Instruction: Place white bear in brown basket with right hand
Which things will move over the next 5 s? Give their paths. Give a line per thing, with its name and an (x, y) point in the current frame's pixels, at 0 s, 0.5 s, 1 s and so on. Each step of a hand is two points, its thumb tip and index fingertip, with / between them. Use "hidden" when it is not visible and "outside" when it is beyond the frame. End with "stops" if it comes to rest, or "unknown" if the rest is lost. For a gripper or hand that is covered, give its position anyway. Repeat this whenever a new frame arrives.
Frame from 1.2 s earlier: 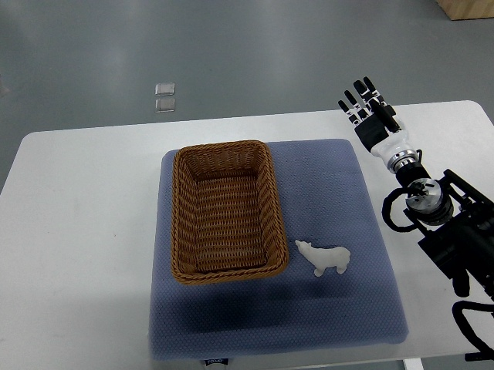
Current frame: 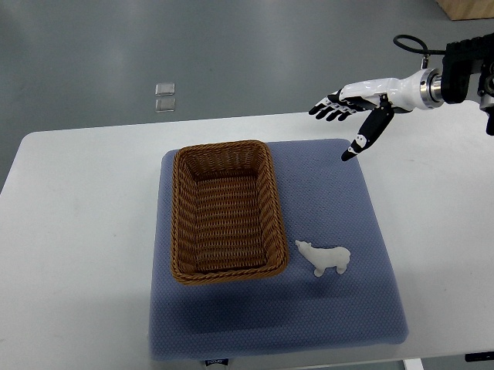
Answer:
white toy bear: (324, 257) (324, 257) (324, 257) (324, 257) (324, 257) (324, 257) (323, 253) (320, 229) (295, 150) (253, 160) (214, 194)
right robot hand: (343, 159)/(310, 113) (342, 206)/(305, 161) (339, 248)/(301, 203) (339, 264)/(306, 218) (333, 270)/(304, 228) (325, 273)/(299, 236) (321, 266)/(301, 236) (314, 236)/(302, 212) (289, 156)/(277, 131) (245, 166)/(235, 143) (206, 200)/(197, 180)

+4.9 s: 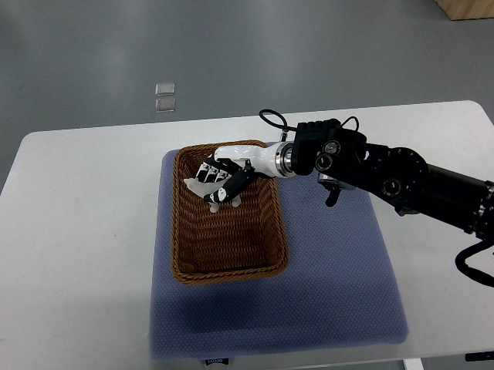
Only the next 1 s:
white toy bear: (214, 193) (216, 199) (213, 207)
right robot hand: (205, 199)/(196, 179) (209, 206)/(201, 184) (211, 198)/(196, 160)

